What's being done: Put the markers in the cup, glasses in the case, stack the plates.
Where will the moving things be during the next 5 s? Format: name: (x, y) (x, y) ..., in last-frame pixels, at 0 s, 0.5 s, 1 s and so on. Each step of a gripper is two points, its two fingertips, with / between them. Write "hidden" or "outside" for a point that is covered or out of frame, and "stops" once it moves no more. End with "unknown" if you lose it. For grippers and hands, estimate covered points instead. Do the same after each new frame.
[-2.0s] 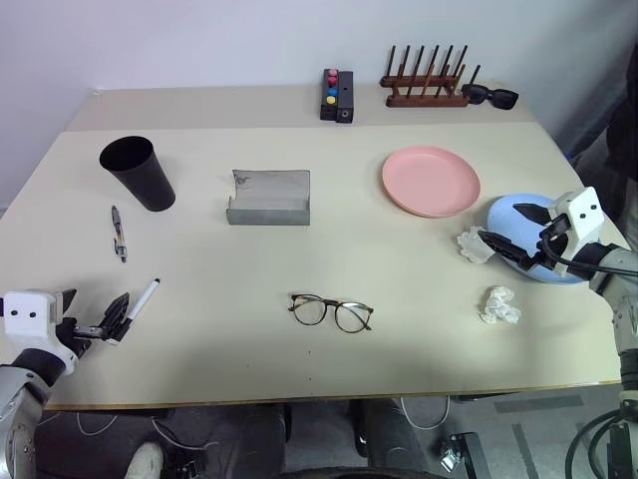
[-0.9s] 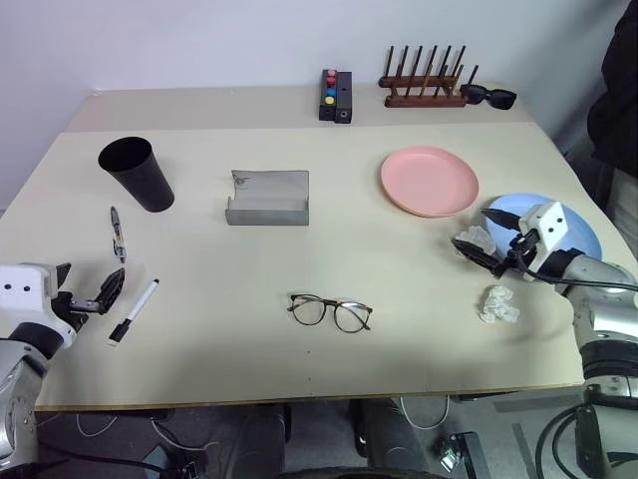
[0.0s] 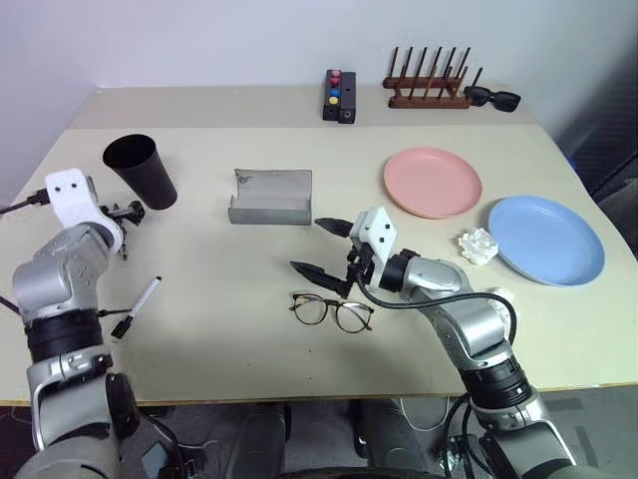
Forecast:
clear ballpoint pen: (119, 234) (119, 234) (119, 234) hidden hidden (62, 72) (86, 94) (94, 100) hidden (139, 171) (144, 169)
white marker with black cap: (135, 311) (135, 311) (135, 311) (135, 311) (135, 311) (135, 311) (135, 311) hidden hidden (122, 318) (127, 315)
pink plate: (431, 182) (431, 182) (431, 182) (431, 182) (431, 182) (431, 182) (431, 182) (431, 182) (431, 182) (417, 178) (422, 179)
crumpled white tissue: (477, 244) (477, 244) (477, 244) (477, 244) (477, 244) (477, 244) (477, 244) (477, 244) (477, 244) (463, 239) (468, 241)
crumpled white tissue: (499, 307) (499, 307) (499, 307) (499, 307) (499, 307) (499, 307) (499, 307) (499, 307) (499, 307) (486, 300) (491, 302)
small white tissue wad: (501, 294) (501, 294) (501, 294) (501, 294) (501, 294) (501, 294) (501, 294) (501, 294) (501, 294) (488, 286) (493, 289)
left gripper: (96, 208)/(138, 204) (102, 213)/(135, 211) (108, 226)/(126, 223) (89, 209)/(95, 208) (53, 137)/(60, 137) (69, 88)/(76, 88) (92, 108)/(99, 108) (93, 112)/(108, 111) (75, 108)/(112, 103) (96, 238)/(143, 242) (117, 301)/(161, 309)
right gripper: (290, 262)/(314, 221) (291, 263)/(316, 222) (293, 262)/(319, 222) (292, 257)/(318, 217) (287, 246)/(314, 207) (283, 237)/(311, 197) (283, 237)/(312, 196) (283, 237)/(311, 196) (283, 237)/(311, 198) (287, 239)/(315, 200) (282, 242)/(310, 201)

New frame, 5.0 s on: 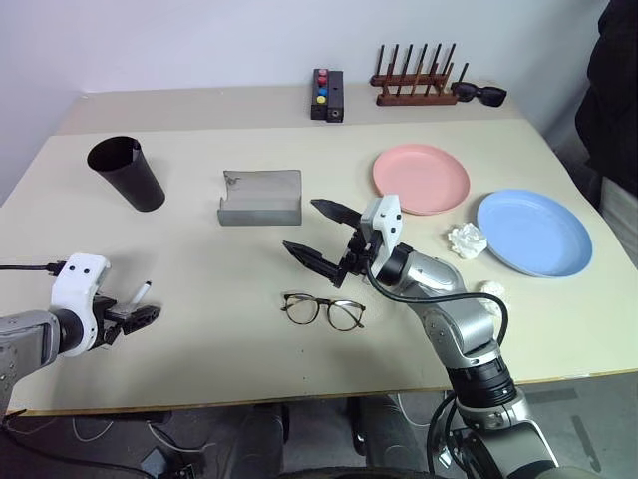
white marker with black cap: (127, 315) (128, 314) (118, 160) (82, 104) (89, 119) hidden hidden hidden hidden hidden hidden
gray glasses case: (261, 198) (261, 198) (261, 198) (261, 198) (261, 198) (261, 198) (261, 198) (261, 198) (274, 214) (290, 234) (297, 253)
left gripper: (117, 301)/(161, 309) (136, 291)/(142, 295) (107, 138)/(114, 143) (71, 82)/(78, 81) (73, 99)/(86, 97) (80, 104)/(121, 101) (153, 103)/(198, 117) (234, 203)/(253, 233) (256, 227)/(268, 247) (279, 254)/(284, 262) (287, 269)/(287, 289)
right gripper: (282, 242)/(310, 201) (283, 242)/(311, 201) (281, 242)/(309, 201) (275, 235)/(303, 192) (276, 233)/(304, 191) (276, 233)/(304, 191) (277, 233)/(306, 192) (281, 233)/(310, 194) (313, 248)/(342, 208) (349, 265)/(377, 226) (348, 266)/(376, 228)

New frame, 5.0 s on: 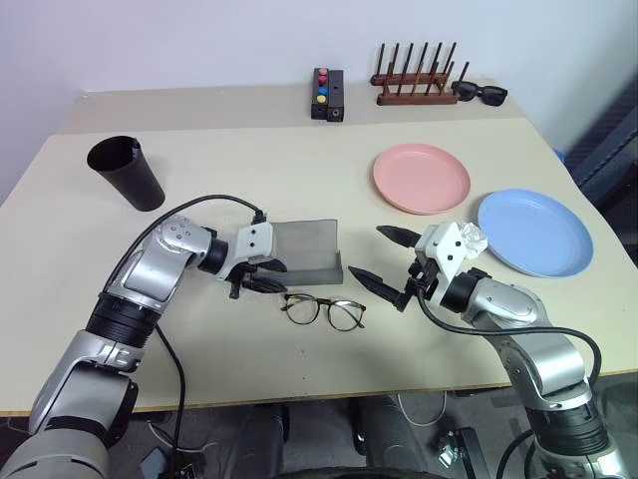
gray glasses case: (297, 253) (297, 253) (297, 253) (297, 253) (301, 253) (301, 254) (301, 255) (300, 257) (300, 261) (301, 270) (303, 276)
round-framed eyeglasses: (323, 311) (323, 311) (323, 311) (328, 306) (318, 288) (296, 236) (298, 253) (298, 261) (297, 261) (296, 261) hidden
left gripper: (287, 269)/(287, 289) (304, 245)/(302, 278) (321, 278)/(316, 310) (334, 307)/(333, 317) (325, 292)/(324, 301) (304, 237)/(304, 248) (302, 246)/(300, 266) (297, 223)/(296, 243) (288, 212)/(288, 216) (290, 243)/(290, 247) (294, 253)/(294, 257)
right gripper: (348, 266)/(376, 228) (353, 278)/(379, 238) (358, 291)/(384, 250) (362, 300)/(388, 259) (376, 300)/(401, 259) (378, 305)/(401, 263) (360, 302)/(385, 260) (348, 300)/(373, 259) (343, 301)/(368, 259) (343, 299)/(368, 257) (364, 273)/(383, 239)

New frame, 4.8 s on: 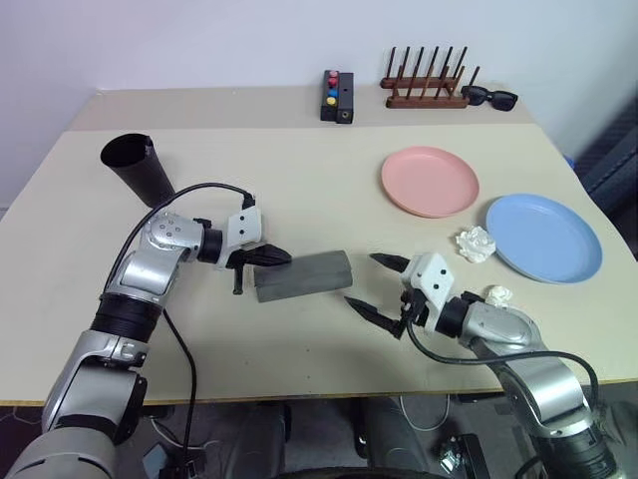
pink plate: (431, 182) (431, 181) (431, 171) (480, 177) (551, 216) (548, 233) stops
crumpled white tissue: (477, 244) hidden hidden hidden (477, 244) (477, 244) (477, 244) (477, 244) (480, 244) (476, 246) (515, 222)
left gripper: (291, 256)/(291, 260) (299, 249)/(299, 253) (306, 244)/(306, 249) (324, 248)/(324, 252) (348, 252)/(348, 256) (351, 250)/(351, 254) (350, 254)/(350, 258) stops
right gripper: (344, 296)/(369, 254) (393, 239)/(405, 215) (419, 204)/(420, 192) (456, 220)/(454, 211) (517, 246)/(527, 229) (505, 246)/(529, 214) (489, 241)/(503, 222) (473, 237)/(477, 231) (469, 247)/(490, 225) (474, 256)/(484, 245) (518, 233)/(524, 227)

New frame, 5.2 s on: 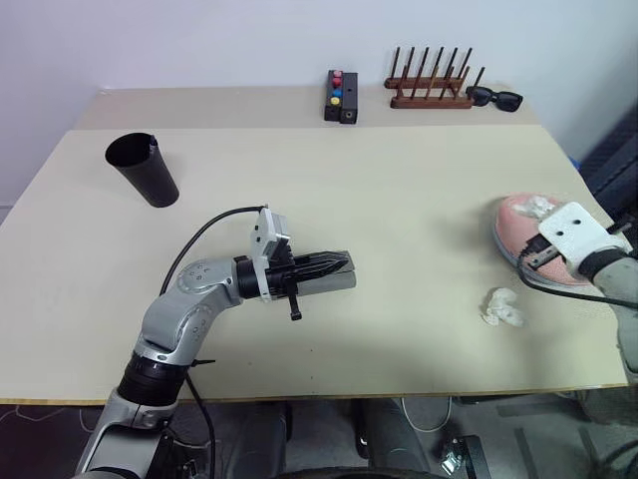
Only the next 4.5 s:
crumpled white tissue: (535, 210) (546, 248) (526, 243) stops
crumpled white tissue: (499, 307) (499, 307) (499, 307) (502, 292) (526, 233) (516, 232) stops
small white tissue wad: (501, 294) (501, 294) (500, 295) (492, 292) (477, 271) (474, 264) (476, 264) (478, 267) hidden (532, 237)
right gripper: (538, 222)/(544, 216) (527, 255)/(556, 234) (490, 314)/(511, 298) (493, 296)/(506, 290) (521, 231)/(534, 227) (502, 227)/(522, 215) (462, 263)/(477, 250) (465, 264)/(473, 259) (522, 205)/(533, 202) (526, 211)/(575, 194)

